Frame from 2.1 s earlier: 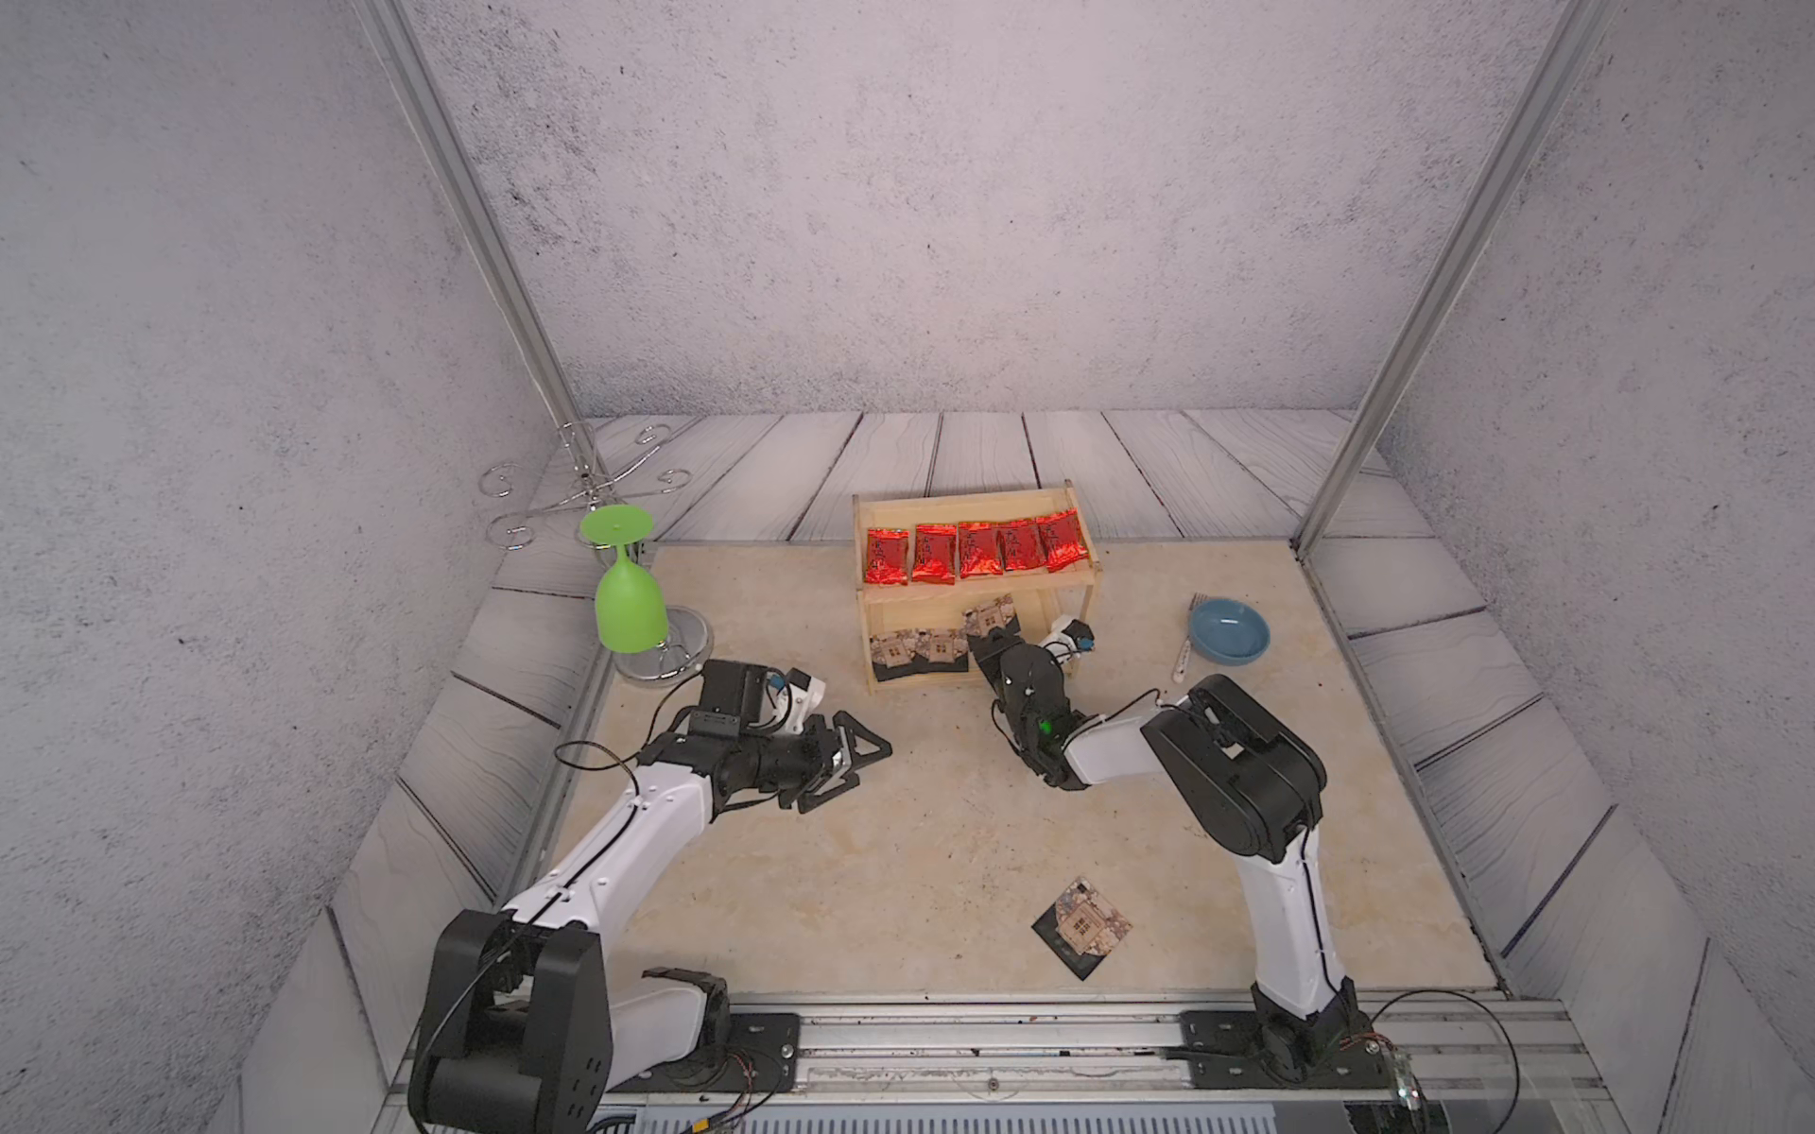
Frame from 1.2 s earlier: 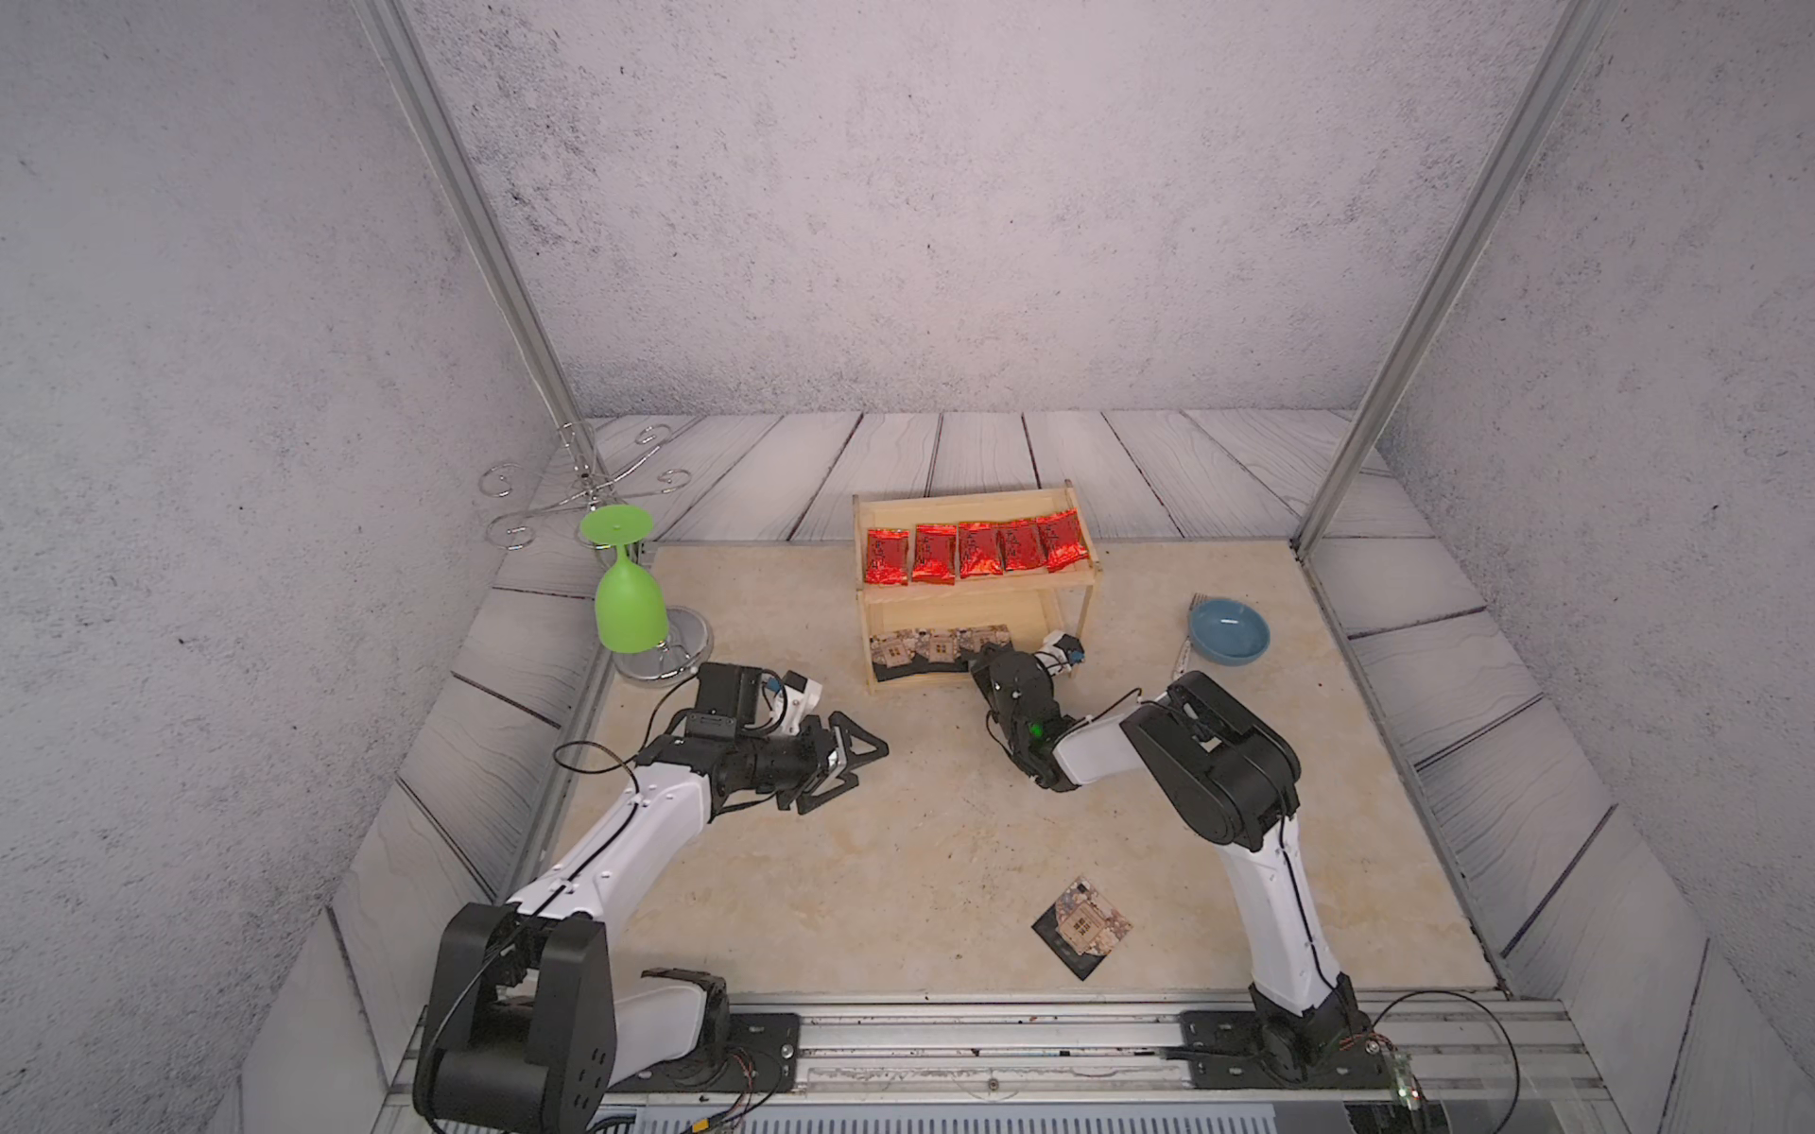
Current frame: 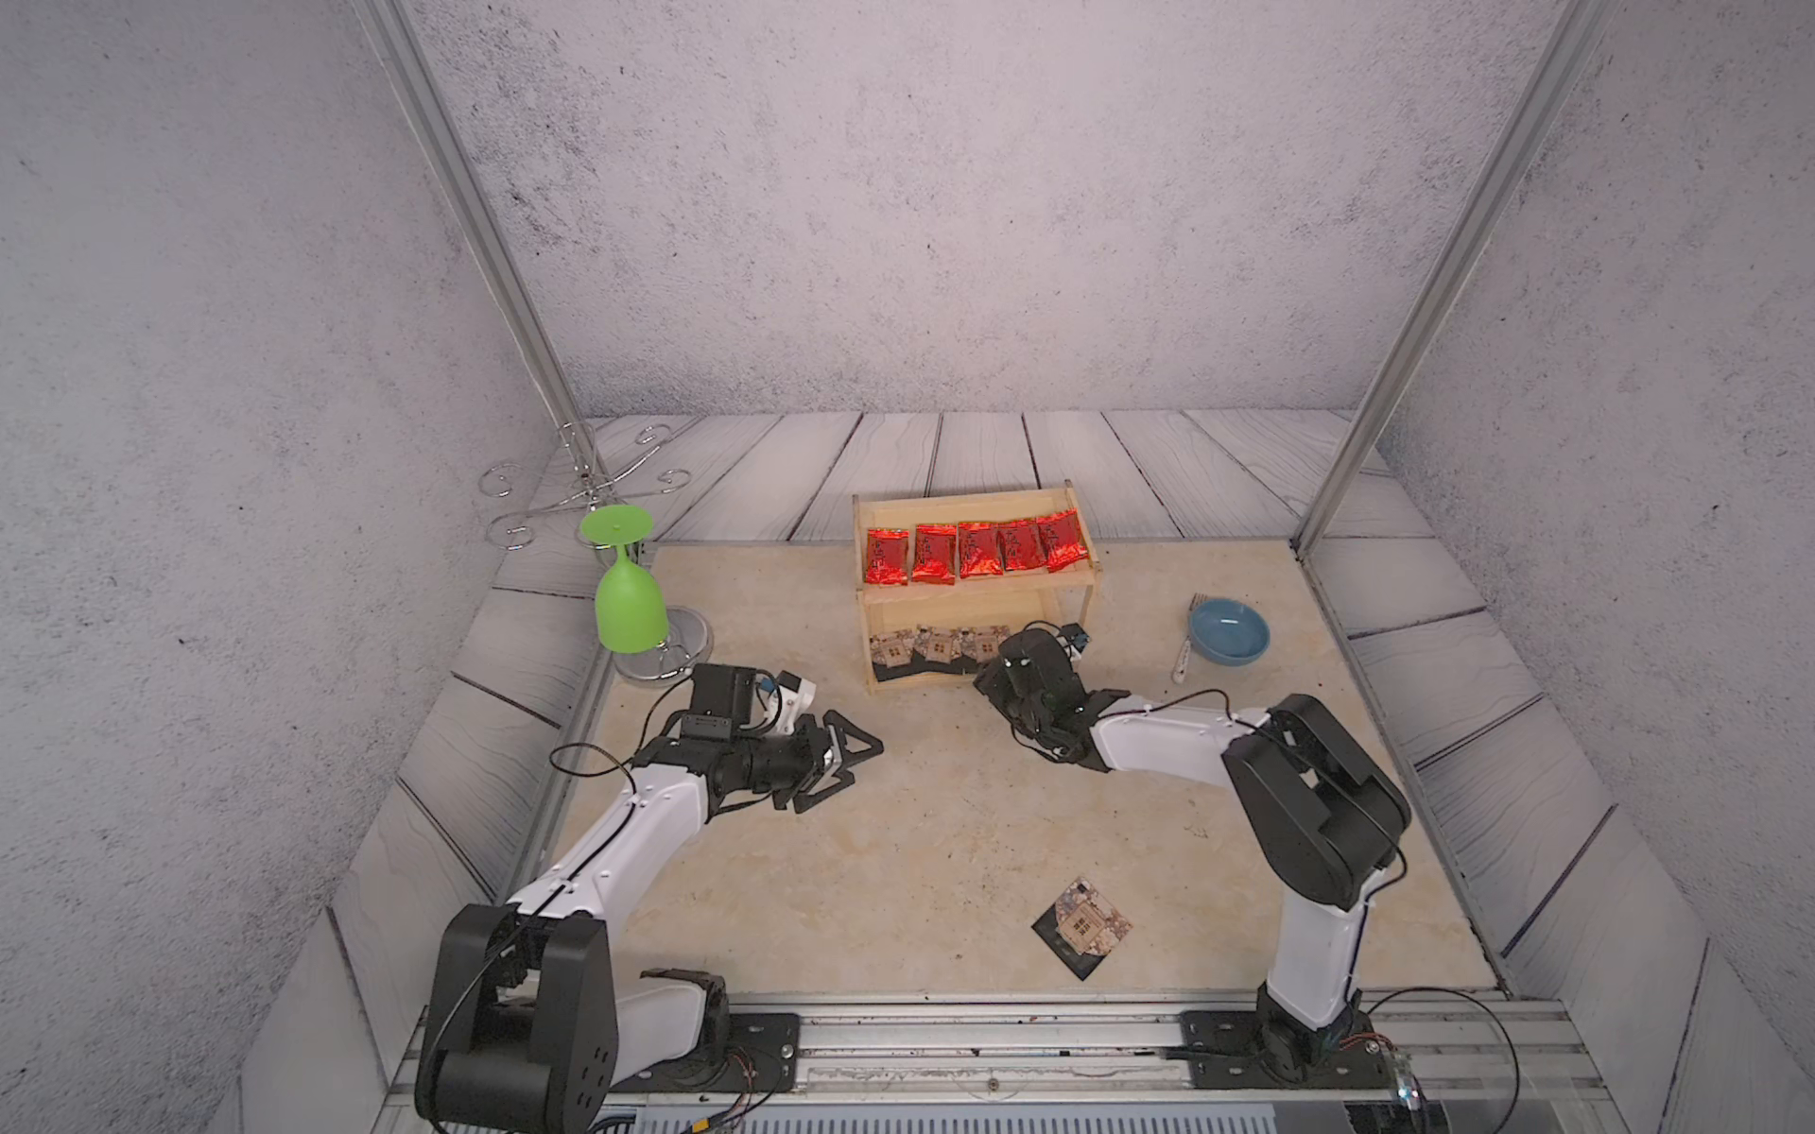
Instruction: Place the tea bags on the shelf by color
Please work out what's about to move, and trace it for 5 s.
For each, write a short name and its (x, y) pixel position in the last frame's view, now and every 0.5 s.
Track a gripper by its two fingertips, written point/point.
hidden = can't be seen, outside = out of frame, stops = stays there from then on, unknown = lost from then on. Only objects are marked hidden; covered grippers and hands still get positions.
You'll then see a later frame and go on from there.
brown and black tea bag: (1080, 927) (1080, 927) (1075, 923) (1052, 904) (1006, 859) (1000, 860) (999, 861) (1002, 858) (1005, 799) (1006, 705) (1007, 686)
robot's left gripper: (854, 777)/(882, 747) (884, 815)/(925, 795) (884, 823)/(925, 801) (886, 824)/(925, 801) (908, 827)/(945, 806) (934, 837)/(972, 821) (963, 849)/(985, 840) (979, 838)/(980, 838) (970, 774)/(971, 774) (979, 684)/(979, 684) (976, 674)/(976, 673)
robot's right gripper: (981, 666)/(1004, 691) (1057, 856)/(1101, 858) (1074, 937)/(1114, 932) (1036, 912)/(1066, 906) (1006, 858)/(1030, 851) (1025, 846)/(1033, 846) (1021, 839)/(1026, 839) (1021, 838)/(1026, 838) (1054, 789)/(1066, 797) (1039, 743)/(1048, 767) (1036, 698)/(1038, 721)

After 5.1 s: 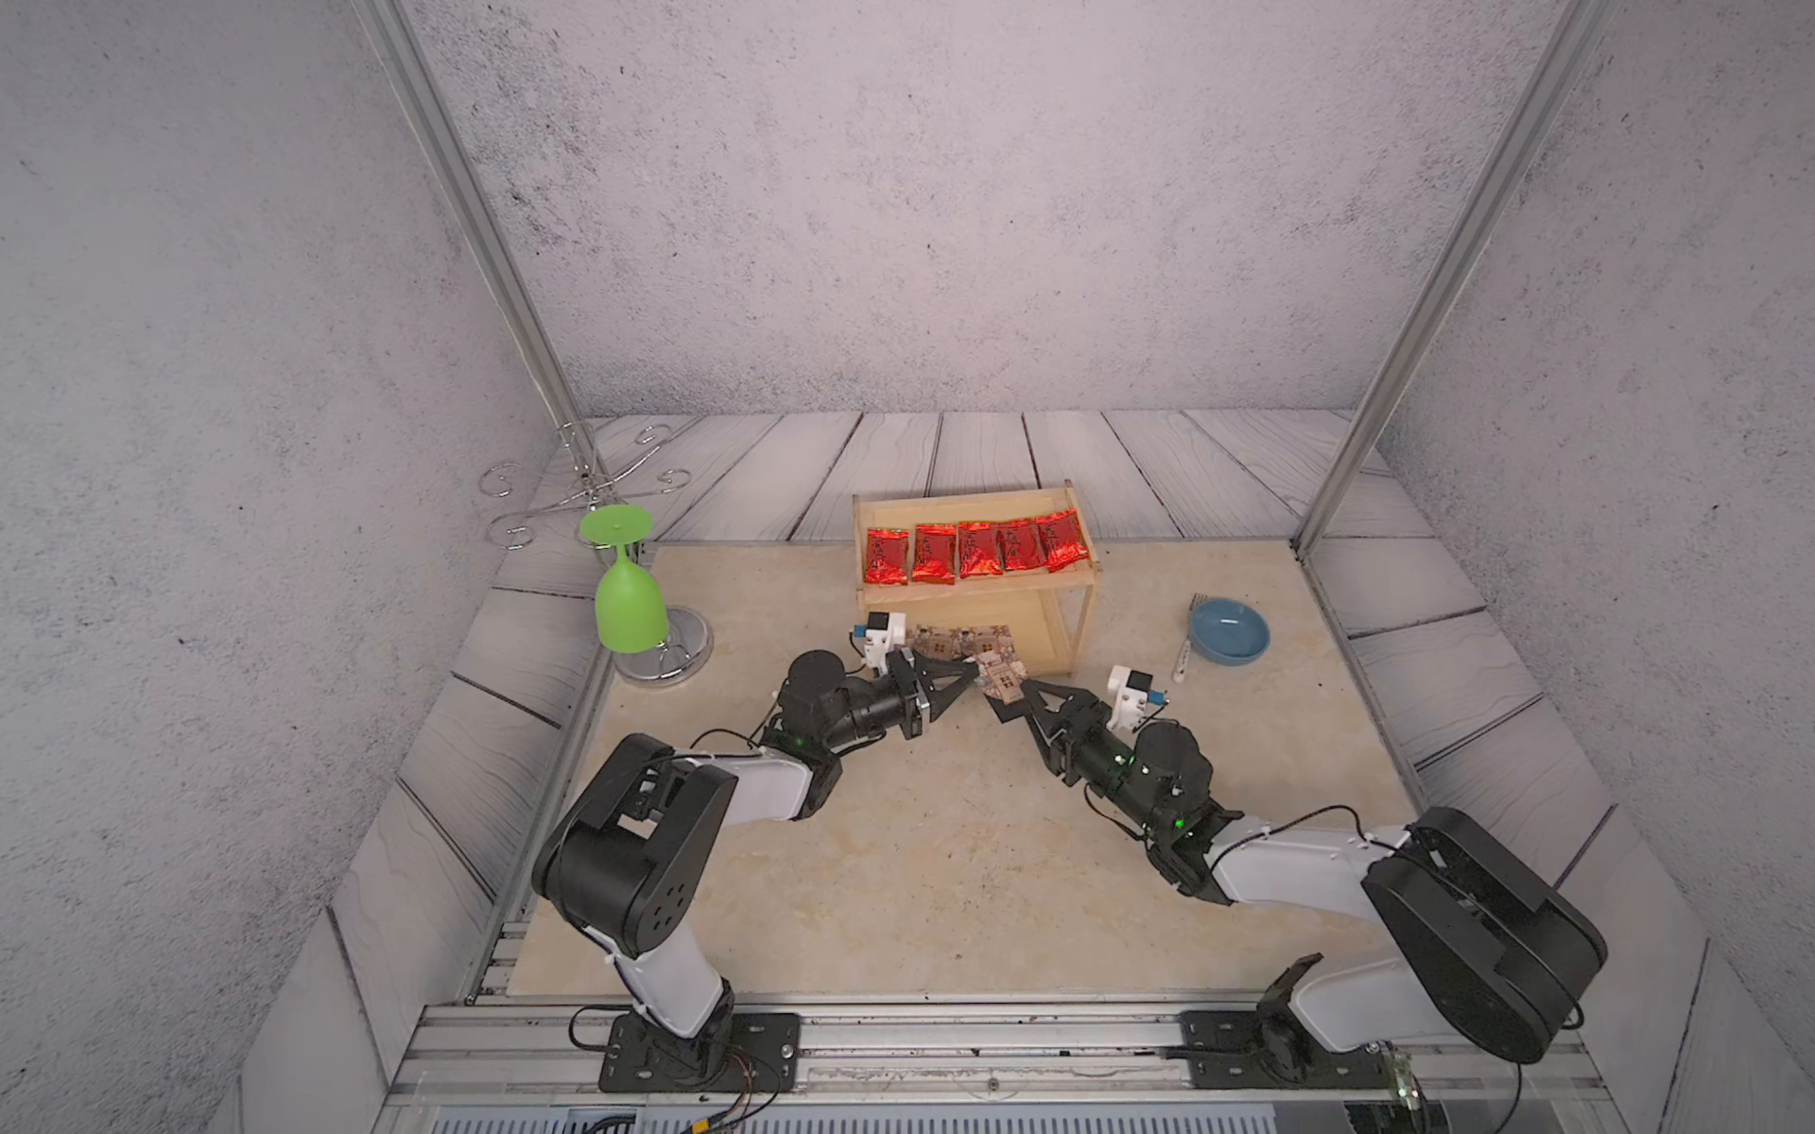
brown and black tea bag: (1007, 686) (1004, 683) (1007, 681) (1007, 683) (1007, 683) (1008, 686) (1013, 688) (1027, 664) (1032, 626) stops
robot's left gripper: (976, 672)/(976, 671) (976, 671)/(976, 671) (976, 670)/(976, 670) (975, 671)/(975, 671) (975, 671)/(975, 670) (975, 673)/(975, 673) (965, 699)/(973, 672) (922, 715)/(942, 693) (903, 728)/(923, 705) stops
robot's right gripper: (1034, 691)/(1036, 714) (1017, 674)/(1018, 696) (1016, 677)/(1016, 680) (1017, 676)/(1017, 680) (1016, 678)/(1016, 685) (1017, 684)/(1017, 685) (1024, 691)/(1024, 692) (1036, 659)/(1037, 661) (1040, 627)/(1041, 628) stops

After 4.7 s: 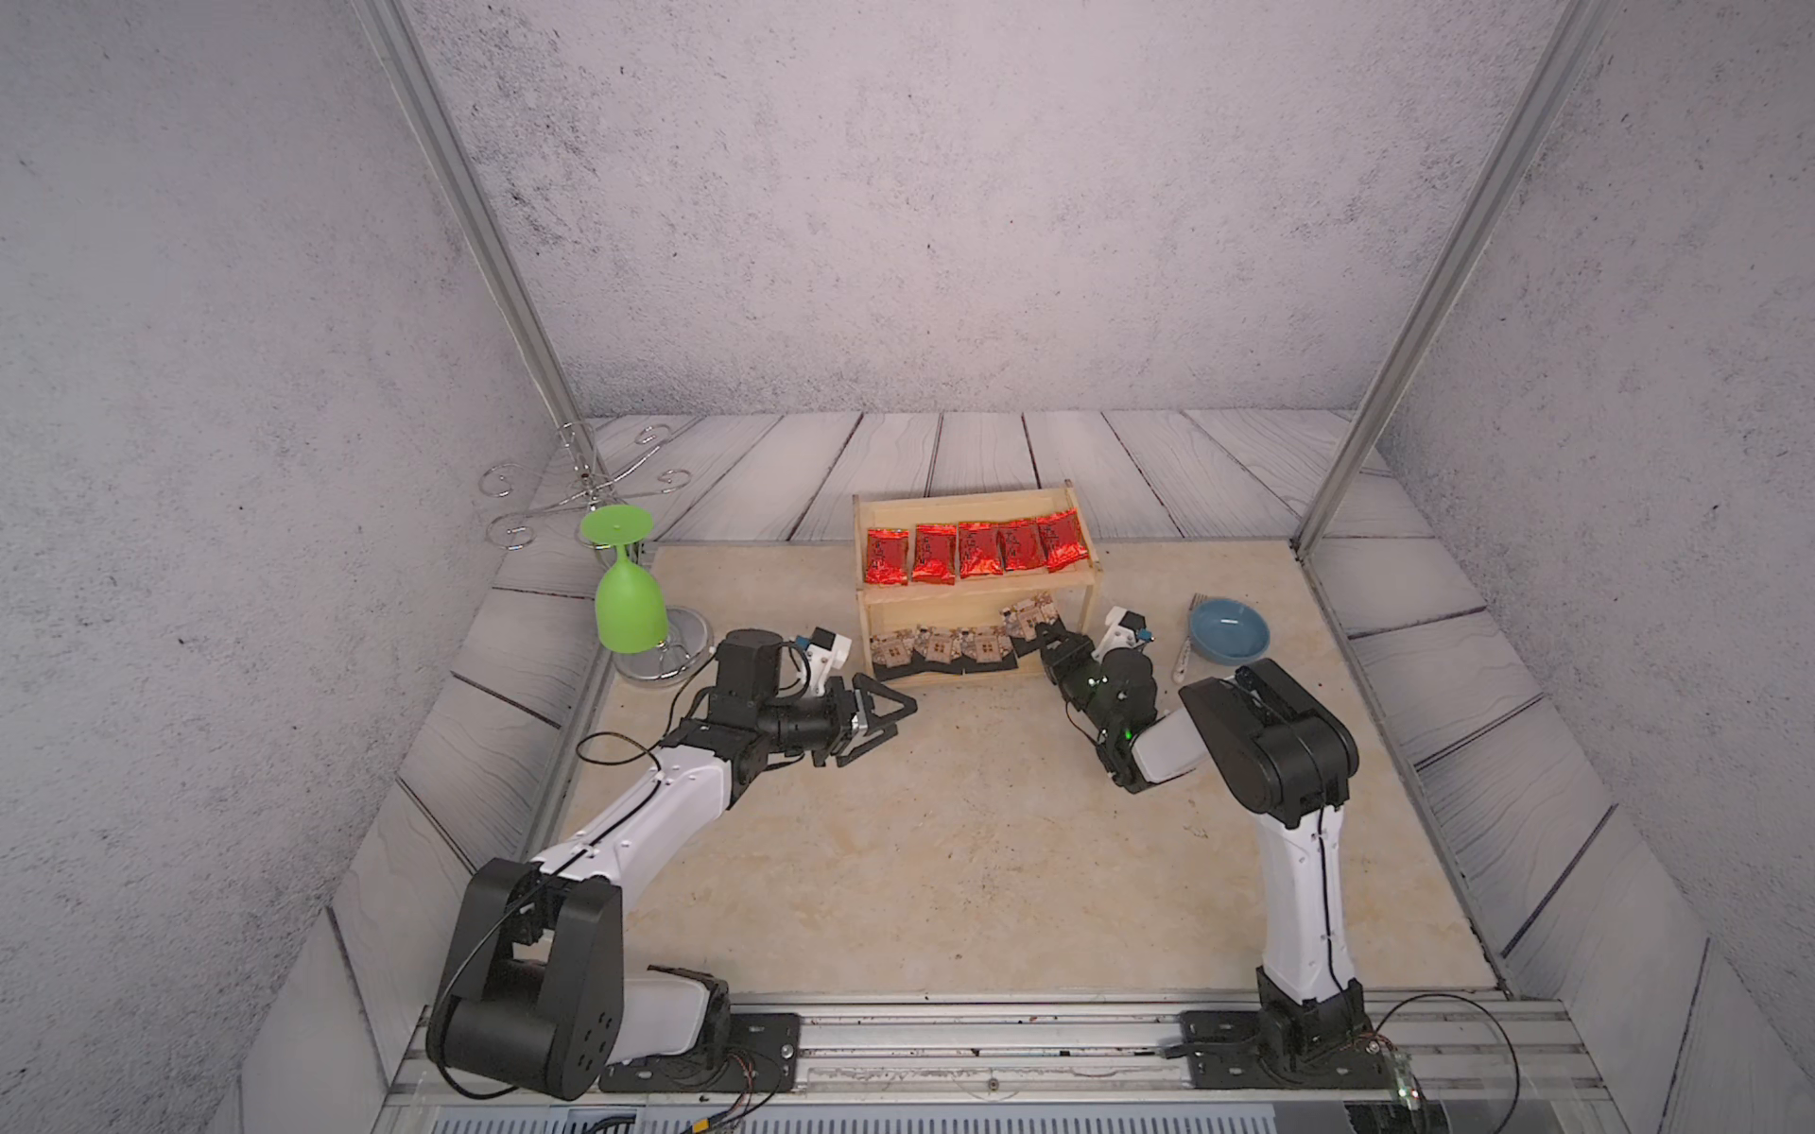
robot's left gripper: (896, 727)/(915, 705) (895, 729)/(913, 706) (895, 728)/(913, 705) (893, 726)/(910, 702) (892, 723)/(908, 699) (892, 718)/(906, 693) (890, 720)/(904, 694) (888, 718)/(902, 692) (856, 709)/(882, 687) (715, 738)/(785, 717) (682, 712)/(754, 707)
robot's right gripper: (1039, 626)/(1039, 627) (1040, 627)/(1040, 627) (1038, 630)/(1039, 631) (1036, 634)/(1037, 638) (1035, 629)/(1040, 644) (1035, 627)/(1043, 649) (1036, 629)/(1049, 657) (1039, 635)/(1056, 665) (1039, 677)/(1066, 700) (1151, 671)/(1219, 675) (1196, 698)/(1259, 702)

